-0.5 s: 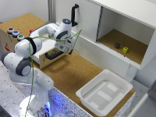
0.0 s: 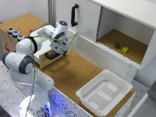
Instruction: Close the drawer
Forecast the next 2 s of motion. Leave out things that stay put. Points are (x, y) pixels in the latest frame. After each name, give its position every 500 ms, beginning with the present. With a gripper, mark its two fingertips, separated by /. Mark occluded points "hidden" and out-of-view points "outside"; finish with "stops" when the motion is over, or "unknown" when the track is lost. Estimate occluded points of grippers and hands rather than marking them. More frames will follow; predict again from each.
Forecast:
robot gripper: (52, 54)/(53, 54) (51, 54)/(53, 55) (51, 55)/(52, 56) (50, 54)/(52, 55) (49, 53)/(50, 54)

